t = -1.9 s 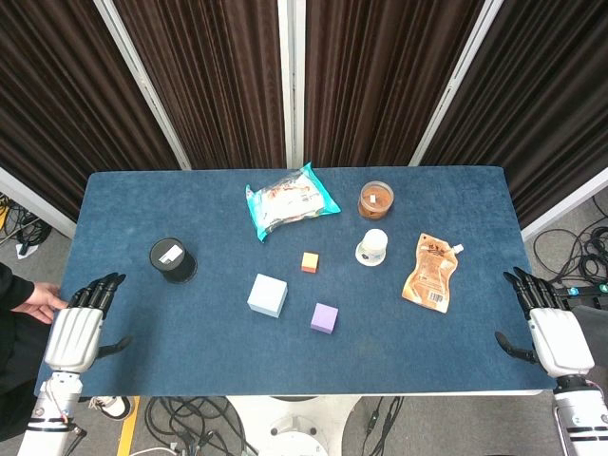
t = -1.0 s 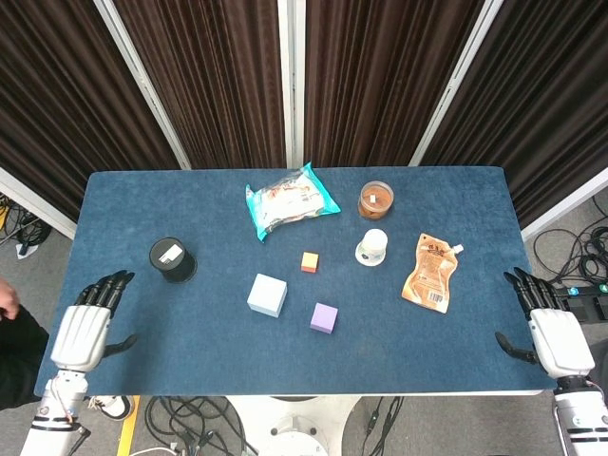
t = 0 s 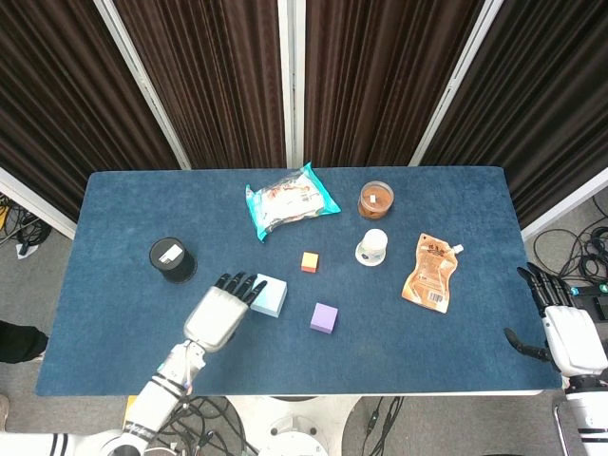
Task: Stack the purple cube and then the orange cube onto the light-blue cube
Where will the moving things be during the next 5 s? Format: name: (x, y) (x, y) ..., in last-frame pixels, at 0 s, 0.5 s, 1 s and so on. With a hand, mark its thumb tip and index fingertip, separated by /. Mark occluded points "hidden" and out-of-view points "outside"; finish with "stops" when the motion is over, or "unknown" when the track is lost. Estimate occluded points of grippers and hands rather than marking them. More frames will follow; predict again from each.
purple cube: (324, 318) (324, 318) (324, 318) (324, 318) hidden (323, 313) (318, 305) (303, 298) (284, 300) (279, 300) (272, 290)
left robot hand: (243, 332)/(266, 281) (285, 329)/(302, 290) (313, 329)/(328, 295) (320, 332)/(336, 296) (323, 332)/(341, 298) (322, 329)/(341, 296) (315, 319)/(335, 284) (297, 311)/(320, 278) (275, 312)/(301, 281) (271, 311)/(297, 284) (262, 301)/(289, 272)
right robot hand: (505, 329)/(518, 268) (512, 328)/(529, 266) (517, 327)/(537, 264) (520, 326)/(541, 264) (521, 325)/(544, 263) (521, 324)/(543, 262) (518, 324)/(538, 262) (512, 325)/(530, 263) (505, 325)/(522, 264) stops
human hand: outside outside outside outside outside outside (16, 339)/(5, 355) (8, 333)/(3, 340) outside (7, 256)/(3, 256) (12, 227)/(5, 232)

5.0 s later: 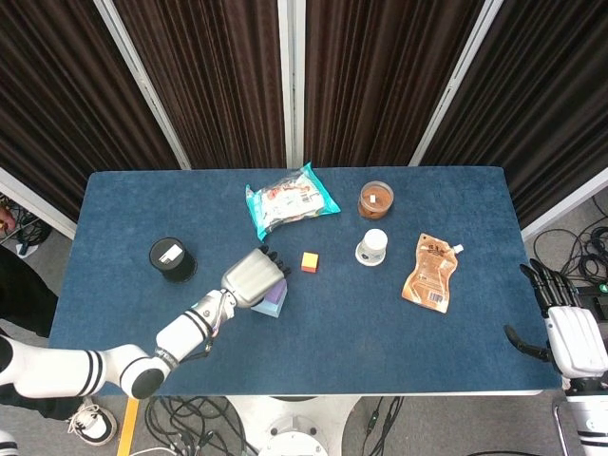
left robot hand: (262, 301)/(289, 272) (260, 302)/(290, 273) (256, 307)/(295, 270) (262, 299)/(300, 255) (288, 300)/(318, 250) (298, 286)/(316, 238) (300, 285)/(316, 236) (299, 280)/(314, 234) (303, 279)/(319, 236) (307, 279)/(323, 239) (307, 276)/(323, 240)
human hand: (12, 227)/(5, 232) (11, 271)/(2, 273) (4, 303)/(0, 303) (2, 275)/(0, 273) (11, 234)/(4, 237) (25, 267)/(13, 270) (14, 297)/(6, 296) (9, 284)/(2, 283) (9, 246)/(2, 246) (15, 255)/(4, 257) (14, 317)/(3, 320)

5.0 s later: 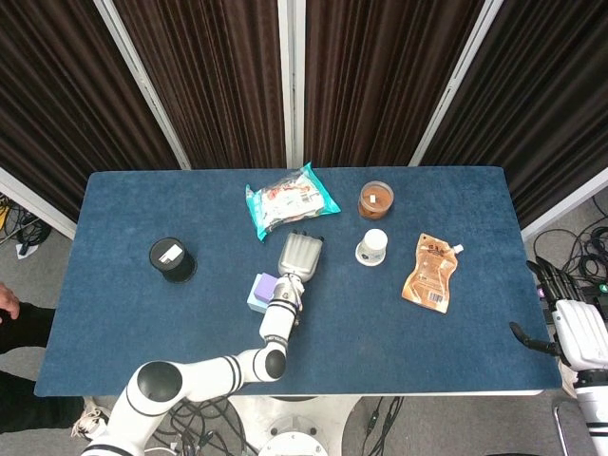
orange cube: hidden (308, 264) (310, 263) (317, 262) (332, 254) (295, 244) (276, 273) (274, 284) stops
left robot hand: (307, 276)/(323, 240) (305, 275)/(321, 241) (306, 275)/(322, 241) (314, 275)/(330, 238) (331, 269)/(346, 228) (295, 260)/(310, 216) (275, 287)/(291, 251) (272, 297)/(293, 268) (269, 300)/(298, 276) stops
right robot hand: (510, 323)/(526, 261) (511, 322)/(527, 261) (511, 321)/(527, 260) (508, 323)/(524, 261) (507, 324)/(522, 263) (504, 326)/(518, 265) (504, 325)/(518, 264) (503, 324)/(515, 262) stops
human hand: (14, 317)/(3, 320) (11, 304)/(2, 306) (11, 256)/(3, 257) (13, 260)/(3, 262) (13, 295)/(2, 297) (8, 296)/(2, 295) (13, 255)/(3, 258) (17, 264)/(4, 270) (13, 305)/(3, 302) (7, 295)/(2, 293) (11, 253)/(3, 256)

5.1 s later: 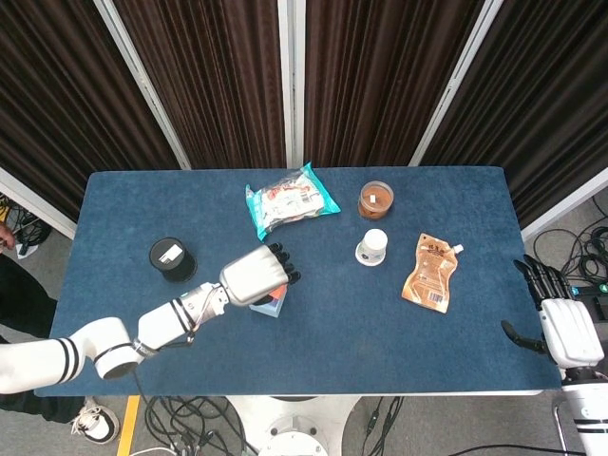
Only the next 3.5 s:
left robot hand: (272, 299)/(299, 276) (264, 296)/(290, 274) (263, 296)/(289, 275) (266, 298)/(291, 275) (267, 297)/(290, 275) (262, 301)/(305, 269) (221, 291)/(261, 246) (136, 297)/(152, 235)
human hand: (11, 247)/(3, 251) (12, 273)/(2, 277) (11, 303)/(2, 301) outside outside (5, 293)/(0, 294) (15, 320)/(5, 325) (17, 329)/(21, 340)

